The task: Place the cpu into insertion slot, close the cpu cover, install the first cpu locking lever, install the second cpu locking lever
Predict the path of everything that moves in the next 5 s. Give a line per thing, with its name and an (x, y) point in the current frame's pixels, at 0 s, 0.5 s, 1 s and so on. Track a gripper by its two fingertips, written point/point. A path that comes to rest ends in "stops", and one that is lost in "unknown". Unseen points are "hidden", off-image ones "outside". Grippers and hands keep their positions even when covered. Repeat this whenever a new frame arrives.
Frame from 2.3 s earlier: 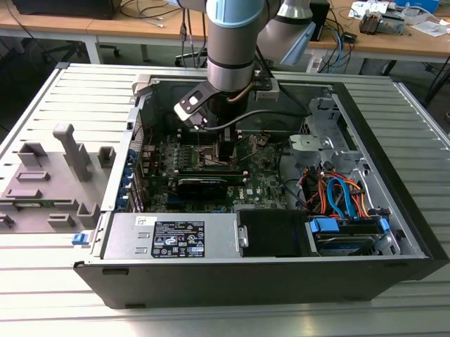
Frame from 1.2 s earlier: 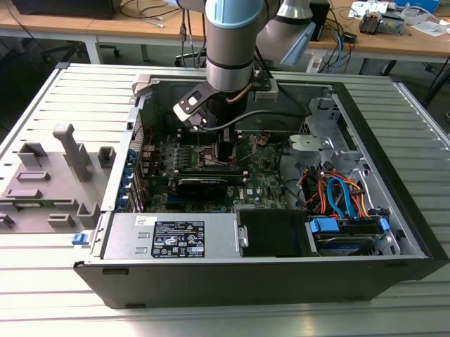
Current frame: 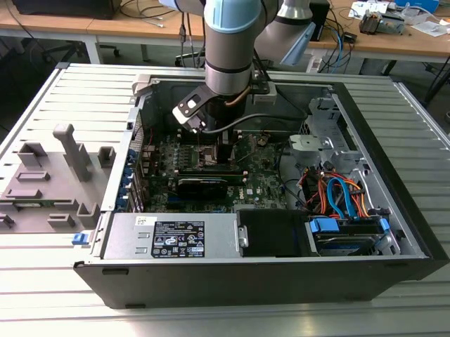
gripper: (222, 163)/(221, 148) (221, 163)/(221, 148) (218, 163)/(218, 148) (218, 161)/(218, 146) (218, 161)/(217, 146) (218, 161)/(217, 147) (218, 162)/(217, 147) (217, 163)/(216, 148) (216, 163)/(215, 149) stops

